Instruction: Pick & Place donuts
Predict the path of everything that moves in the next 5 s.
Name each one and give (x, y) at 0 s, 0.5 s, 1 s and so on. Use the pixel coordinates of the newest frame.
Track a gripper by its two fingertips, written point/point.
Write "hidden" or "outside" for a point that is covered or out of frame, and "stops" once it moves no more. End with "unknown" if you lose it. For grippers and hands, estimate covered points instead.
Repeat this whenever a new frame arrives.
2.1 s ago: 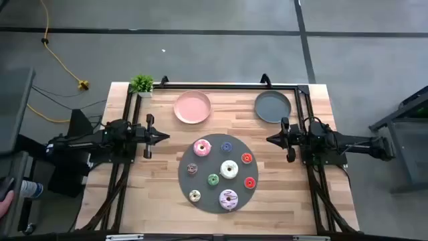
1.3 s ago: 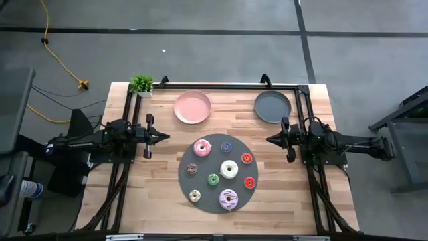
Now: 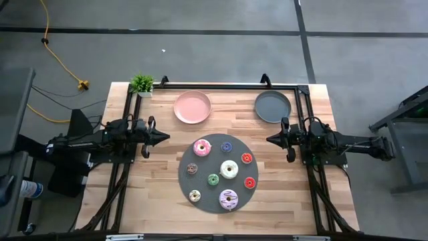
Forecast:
robot's left gripper: (170, 137)/(170, 137) (170, 137)/(170, 137) (169, 136)/(169, 136) (170, 135)/(170, 135) (169, 129)/(169, 129) (181, 134)/(181, 134) (186, 133)/(186, 134) (187, 137)/(192, 136) (189, 143)/(195, 143) (193, 142)/(199, 142) (195, 145)/(202, 145)

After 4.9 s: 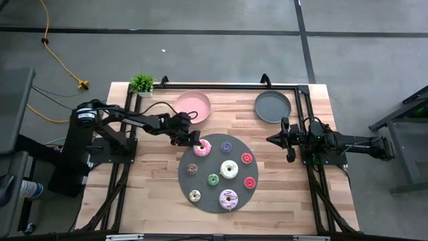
large pink frosted donut: (202, 147) (202, 147) (202, 147) (203, 148) (207, 144) (212, 140) (217, 135) (218, 122) (224, 114) (209, 108) (196, 107)
robot's left gripper: (195, 145)/(202, 145) (196, 146)/(203, 145) (196, 146)/(202, 146) (197, 146)/(201, 146) (200, 145)/(202, 145) (206, 142)/(209, 141) (212, 134)/(214, 134) (211, 120)/(214, 121) (218, 112)/(221, 113) (204, 104)/(207, 104) (188, 105)/(191, 104)

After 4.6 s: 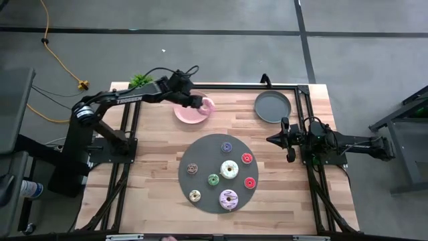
large pink frosted donut: (205, 106) (194, 107) (185, 108) stops
robot's left gripper: (199, 103)/(202, 104) (186, 107)/(189, 106) (179, 107)/(183, 107) (177, 109)/(181, 108) (176, 109)/(182, 107) (170, 108)/(177, 107) (173, 99)/(179, 100) (191, 116)/(195, 118) (207, 144)/(210, 145) (193, 165)/(196, 169) (185, 159)/(190, 163)

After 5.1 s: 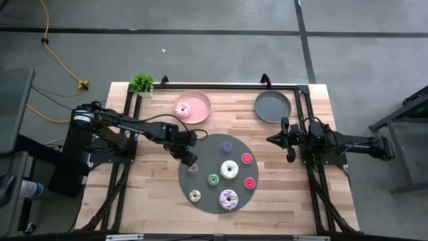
small brown striped donut: (192, 169) (192, 169) (192, 169) (192, 169) (193, 171) (194, 173) (194, 174) (199, 169) (216, 150) (237, 126) (255, 114)
robot's left gripper: (185, 159)/(190, 163) (187, 159)/(192, 163) (189, 162)/(195, 166) (189, 162)/(194, 167) (191, 166)/(196, 170) (191, 168)/(196, 172) (192, 170)/(195, 172) (195, 168)/(197, 170) (211, 148)/(213, 149) (235, 123)/(237, 124) (252, 112)/(254, 112)

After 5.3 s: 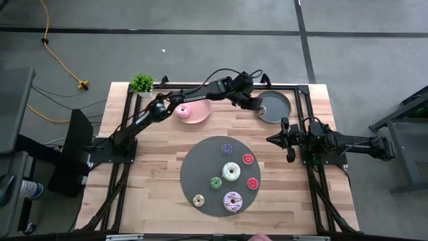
small brown striped donut: (261, 110) (259, 101) (260, 101) (261, 103) (261, 104) (260, 105) stops
robot's left gripper: (257, 108)/(259, 109) (255, 100)/(258, 100) (256, 101)/(258, 100) (257, 101)/(259, 100) (258, 104)/(261, 103) (257, 104)/(261, 103) (255, 104)/(262, 103) (256, 98)/(262, 99) (252, 101)/(257, 104) (234, 118)/(239, 122) (220, 142)/(224, 146)

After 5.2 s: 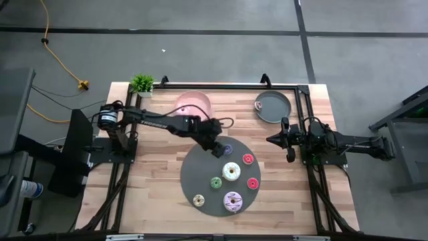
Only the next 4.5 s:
robot's left gripper: (218, 149)/(222, 153) (216, 158)/(221, 161) (219, 163)/(225, 166) (223, 165)/(228, 168) (223, 164)/(228, 167) (224, 165)/(230, 168) (224, 165)/(230, 168) (226, 167)/(232, 170) stops

